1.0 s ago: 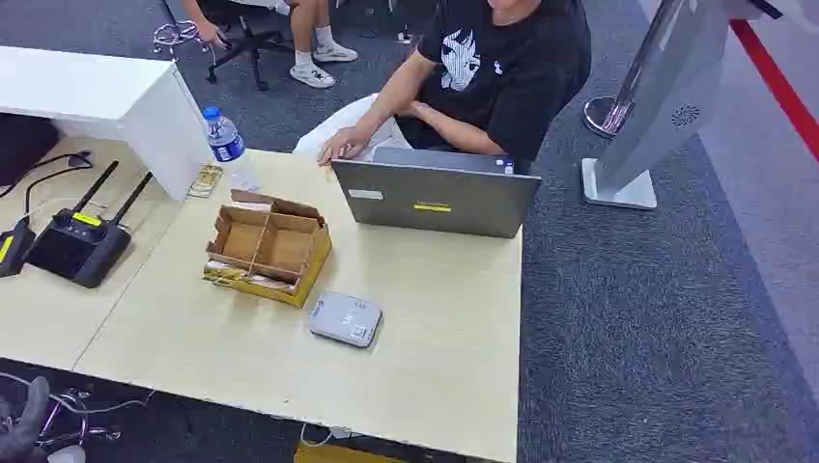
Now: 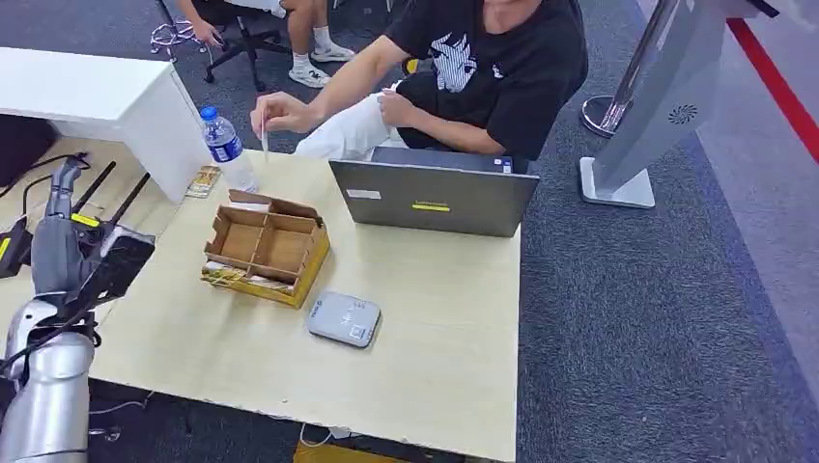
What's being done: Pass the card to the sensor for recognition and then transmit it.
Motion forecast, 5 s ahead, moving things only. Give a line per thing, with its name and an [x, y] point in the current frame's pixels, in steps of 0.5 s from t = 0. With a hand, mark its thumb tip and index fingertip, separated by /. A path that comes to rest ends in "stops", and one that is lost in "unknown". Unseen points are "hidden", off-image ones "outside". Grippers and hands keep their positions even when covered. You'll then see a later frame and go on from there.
orange printed card: [265, 141] [234, 171] [203, 201] [171, 231] [245, 269] [319, 307] [311, 246] [266, 209] [279, 195] [306, 186] [332, 177]
left robot hand: [92, 205]/[79, 160] [114, 217]/[108, 181] [137, 229]/[137, 203] [159, 240]/[166, 224] [236, 276]/[244, 262] [313, 313]/[321, 299] [307, 257]/[315, 247] [259, 213]/[267, 200] [252, 235]/[260, 207] [256, 272]/[264, 228] [259, 310]/[268, 249]
human hand in image (seated person's right) on the left: [267, 127]/[258, 133] [281, 130]/[272, 135] [294, 133]/[285, 137] [307, 137]/[298, 139] [320, 147]/[310, 152] [333, 157]/[321, 165] [315, 148]/[307, 152] [273, 177]/[263, 177] [288, 176]/[277, 176] [316, 167]/[305, 169] [345, 158]/[334, 163]

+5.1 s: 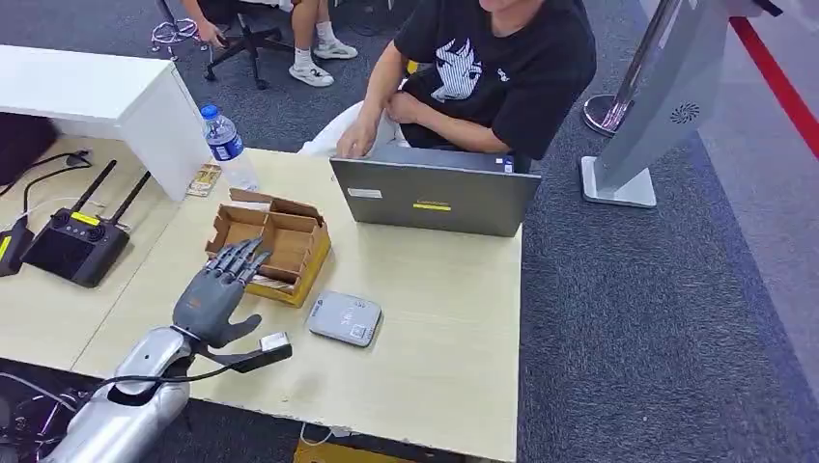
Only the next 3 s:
left robot hand: [260, 317]/[269, 253] [254, 312]/[259, 248] [260, 306]/[262, 251] [254, 281]/[250, 258] [224, 226]/[221, 209] [198, 191]/[197, 177] [180, 185]/[186, 170]
human hand in image (seated person's right) on the left: [351, 156]/[339, 161] [351, 156]/[338, 161] [352, 156]/[339, 160] [343, 155]/[328, 156] [296, 153]/[272, 139] [259, 157]/[221, 138] [242, 169]/[187, 155]

